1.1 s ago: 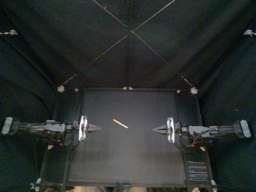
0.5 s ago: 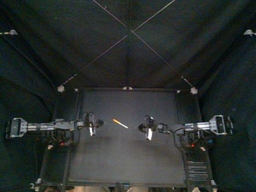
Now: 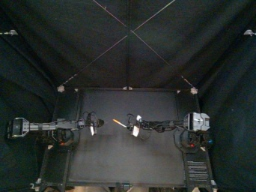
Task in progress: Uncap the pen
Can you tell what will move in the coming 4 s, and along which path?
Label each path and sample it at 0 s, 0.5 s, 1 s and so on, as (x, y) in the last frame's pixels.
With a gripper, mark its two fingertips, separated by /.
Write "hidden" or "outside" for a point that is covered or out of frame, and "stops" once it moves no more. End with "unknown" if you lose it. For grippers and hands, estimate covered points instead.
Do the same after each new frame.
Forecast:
white pen with orange cap: (120, 123) (120, 123) (120, 123) (120, 124) (117, 125) stops
left gripper: (104, 121)/(104, 123) (104, 121)/(104, 123) (104, 121)/(104, 123) (104, 120)/(104, 125) (105, 118)/(106, 129) (106, 120)/(106, 130) (106, 121)/(106, 129) (107, 124)/(107, 127) (107, 124)/(107, 127)
right gripper: (128, 124)/(126, 129) (124, 123)/(123, 127) (124, 124)/(123, 126) (123, 123)/(122, 126) (121, 125)/(121, 127) stops

